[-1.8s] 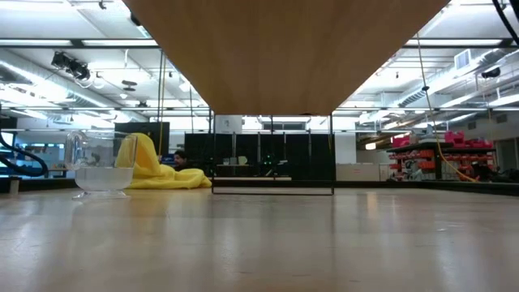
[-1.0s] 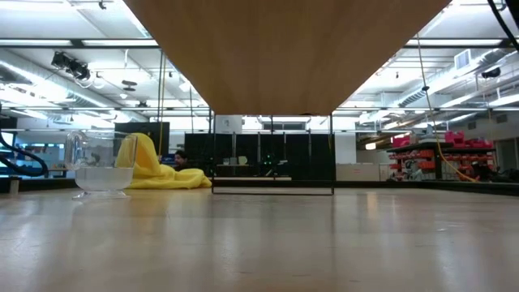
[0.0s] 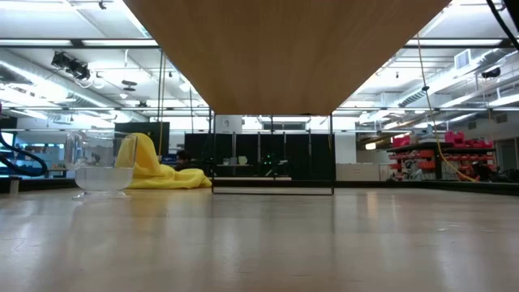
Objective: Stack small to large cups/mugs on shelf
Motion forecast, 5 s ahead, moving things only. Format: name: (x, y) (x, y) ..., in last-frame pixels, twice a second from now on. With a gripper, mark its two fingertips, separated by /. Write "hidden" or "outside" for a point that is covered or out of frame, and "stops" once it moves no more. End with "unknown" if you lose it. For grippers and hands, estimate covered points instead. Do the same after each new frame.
clear glass mug: (101, 165) (101, 165) (101, 165) (101, 165) (101, 165) (101, 165) (101, 165) (102, 165) (117, 165) (127, 165) (134, 165)
robot's left gripper: (225, 22)/(226, 17) (225, 22)/(226, 17) (224, 22)/(225, 18) (228, 25)/(230, 21) (235, 28)/(237, 24) (178, 30)/(179, 27) (69, 99)/(70, 98) (63, 149)/(67, 146) (91, 136)/(95, 131) (116, 135)/(119, 131) (114, 134)/(115, 132)

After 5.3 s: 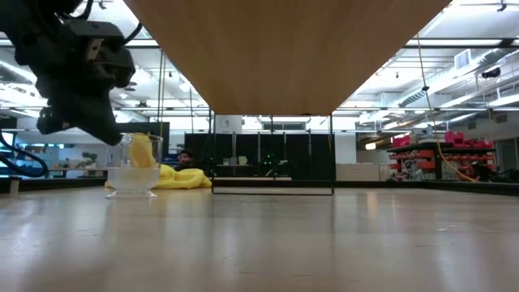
clear glass mug: (134, 165) (139, 165) (143, 165) (146, 165) (148, 165) (148, 165) (147, 165) (143, 165) (145, 164) (152, 147) (150, 95)
robot's left gripper: (116, 142)/(117, 141) (146, 149)/(146, 148) (178, 123)/(179, 122) (137, 90)/(137, 90) (124, 87)/(129, 82) (139, 117)/(145, 114) (137, 139)/(143, 136) (121, 148)/(128, 146) (132, 148)/(136, 147) (136, 146)/(136, 146) (139, 75)/(139, 75)

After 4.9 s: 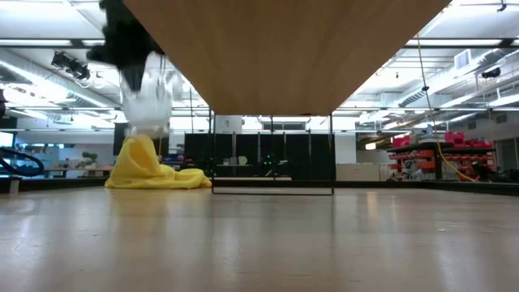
robot's left gripper: (135, 94)/(135, 94) (164, 32)/(164, 32) (209, 27)/(209, 27) (238, 34)/(238, 34) (248, 41)/(248, 41) (243, 49)/(243, 49) (239, 50)/(239, 50) (244, 56)/(244, 56) (251, 57)/(251, 57) (255, 58)/(259, 56) (256, 58)/(261, 55)
robot's right gripper: outside outside outside (432, 9)/(438, 16) (402, 18)/(406, 24) (364, 16)/(366, 20) (360, 18)/(361, 20) (340, 18)/(340, 20) (326, 29)/(326, 30) (322, 34)/(322, 36) (324, 41)/(324, 42)

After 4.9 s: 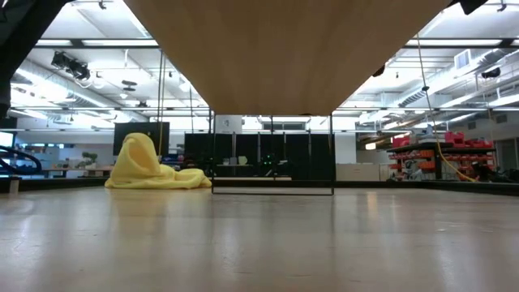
robot's left gripper: (256, 58)/(260, 56) (261, 35)/(268, 30) (236, 27)/(241, 24) (219, 20)/(222, 19) (201, 47)/(203, 46) (155, 90)/(156, 89) (158, 99)/(159, 99) (161, 95)/(162, 94) (160, 93)/(161, 93) (171, 65)/(172, 65) outside
robot's right gripper: (324, 41)/(324, 42) (324, 41)/(324, 42) (336, 15)/(336, 16) (383, 9)/(383, 10) (383, 15)/(383, 16) outside outside outside outside outside outside

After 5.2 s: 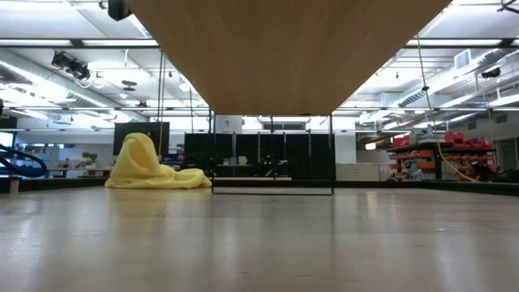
robot's left gripper: outside outside outside outside outside outside outside (115, 8)/(112, 4) (118, 47)/(116, 44) (117, 57)/(116, 55) (118, 58)/(115, 55)

